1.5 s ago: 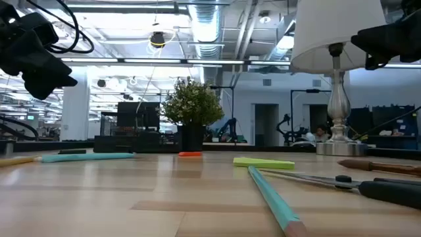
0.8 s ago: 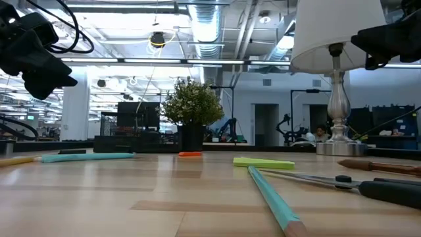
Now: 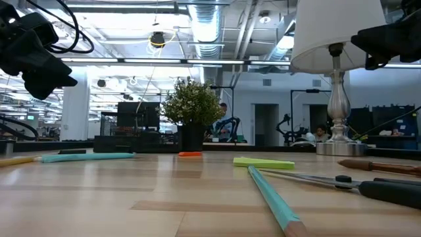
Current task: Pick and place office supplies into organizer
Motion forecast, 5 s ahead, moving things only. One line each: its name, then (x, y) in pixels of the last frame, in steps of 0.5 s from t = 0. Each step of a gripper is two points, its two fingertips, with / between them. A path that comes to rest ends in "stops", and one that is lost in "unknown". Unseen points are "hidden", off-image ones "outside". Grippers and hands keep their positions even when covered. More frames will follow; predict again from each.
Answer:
robot's left gripper: (75, 85)/(69, 75) (75, 85)/(69, 75) (75, 85)/(69, 75) (83, 82)/(79, 76) (77, 84)/(72, 74) (82, 84)/(80, 73) (86, 83)/(86, 73) (88, 95)/(91, 87) (92, 95)/(95, 86) (95, 91)/(99, 81) (97, 91)/(102, 80)
robot's right gripper: (358, 37)/(352, 40) (358, 37)/(352, 40) (358, 37)/(352, 40) (358, 37)/(352, 40) (357, 39)/(352, 39) (354, 36)/(349, 39) (346, 54)/(342, 57) (343, 74)/(339, 77) (342, 80)/(338, 83) (336, 80)/(330, 84) (335, 110)/(331, 114)

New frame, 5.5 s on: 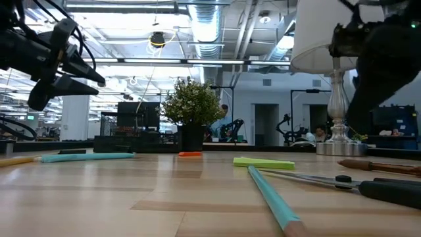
brown paintbrush: (401, 169) (401, 169) (395, 170) (390, 170) (369, 157) (294, 94) (226, 61) (170, 74) (127, 85) (132, 91) (134, 105)
robot's left gripper: (100, 92)/(105, 82) (100, 93)/(106, 84) (102, 87)/(106, 78) (103, 84)/(107, 75) (103, 84)/(107, 75) (103, 83)/(107, 74) (112, 21)/(114, 11) outside outside stops
robot's right gripper: (350, 122)/(349, 124) (351, 160)/(356, 156) (338, 153)/(348, 152) (345, 182)/(356, 179) (340, 181)/(341, 180) (278, 100)/(279, 100) (185, 18)/(186, 18) (151, 40)/(152, 41) (125, 61)/(126, 61) (130, 71)/(131, 71) (133, 83)/(137, 84)

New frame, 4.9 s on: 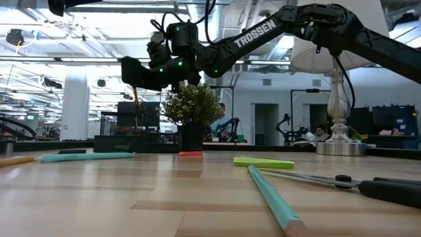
brown paintbrush: (137, 102) (124, 117) (117, 126) stops
teal pen: (87, 157) (87, 157) (87, 157) (87, 157) (87, 157) (87, 157) (87, 157) (87, 157) (89, 157) (90, 157) (97, 145)
robot's left gripper: outside (105, 0)/outside (104, 11)/(106, 5) (80, 61)/(82, 51) (64, 85)/(70, 77) (34, 106)/(29, 97) (28, 150)/(18, 147) (42, 150)/(34, 150) (48, 152)/(42, 152) (44, 163)/(36, 167) (40, 162)/(40, 162)
robot's right gripper: (132, 82)/(135, 83) (129, 91)/(137, 93) (113, 49)/(123, 53) (159, 39)/(163, 42) (212, 37)/(215, 37) (256, 8)/(260, 8) (262, 30)/(266, 29) (259, 28)/(264, 27) stops

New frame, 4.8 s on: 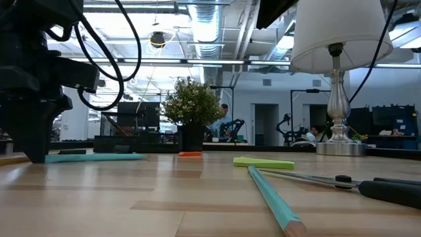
teal pen: (91, 157) (105, 126) (118, 94) (119, 90) (113, 105) (121, 128) stops
robot's left gripper: (38, 166)/(36, 167) (53, 116)/(53, 116) (105, 56)/(105, 56) (95, 67)/(95, 67) (98, 82)/(98, 82) (107, 100)/(105, 101) (115, 79)/(114, 81) (84, 38)/(88, 35) (36, 92)/(43, 89) (65, 108)/(72, 108) (63, 132)/(72, 134)
robot's right gripper: (259, 28)/(263, 27) (258, 27)/(262, 27) (257, 18)/(262, 18) (259, 9)/(263, 9) (259, 8)/(263, 9) (259, 8)/(263, 9) (265, 11)/(269, 11) (273, 9)/(277, 9) (254, 45)/(258, 45) (234, 65)/(238, 65) (239, 74)/(242, 74)

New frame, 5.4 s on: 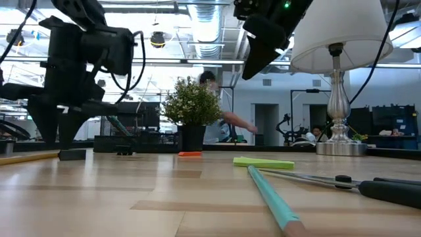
yellow pencil: (26, 159) (26, 159) (25, 157) (24, 155) hidden hidden hidden hidden hidden (3, 153) (15, 154)
robot's left gripper: (49, 146)/(61, 149) (55, 146)/(69, 148) (48, 158)/(63, 159) (56, 156)/(67, 156) (72, 153)/(72, 153) (110, 113)/(110, 113) (40, 108)/(40, 108) outside outside outside (34, 137)/(34, 137)
robot's right gripper: (244, 79)/(247, 78) (246, 80)/(247, 79) (247, 85)/(248, 83) (247, 85)/(248, 83) (248, 86)/(250, 84) (242, 81)/(244, 80) (219, 64)/(221, 65) (173, 40)/(174, 45) (177, 60)/(177, 65) (176, 59)/(176, 63) (173, 54)/(173, 59)

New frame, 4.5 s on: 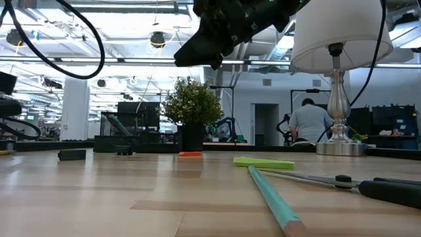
yellow pencil: (3, 153) (15, 154) (28, 156) (41, 157) (44, 157) (38, 157) (37, 156) (38, 156) (42, 156) stops
robot's left gripper: outside (34, 137)/(34, 137) (54, 135)/(57, 135) (60, 145)/(72, 145) (69, 154)/(80, 154) (73, 154)/(77, 157) (80, 157)/(81, 158) (97, 145)/(97, 145) (104, 124)/(104, 124) (63, 110)/(63, 110) (15, 94)/(15, 94)
robot's right gripper: (176, 59)/(176, 63) (173, 54)/(173, 59) (171, 50)/(172, 55) (170, 45)/(170, 51) (171, 46)/(171, 52) (173, 50)/(173, 56) (173, 50)/(173, 56) (165, 37)/(167, 45) (139, 38)/(142, 47) (142, 34)/(144, 43) (149, 48)/(151, 55)

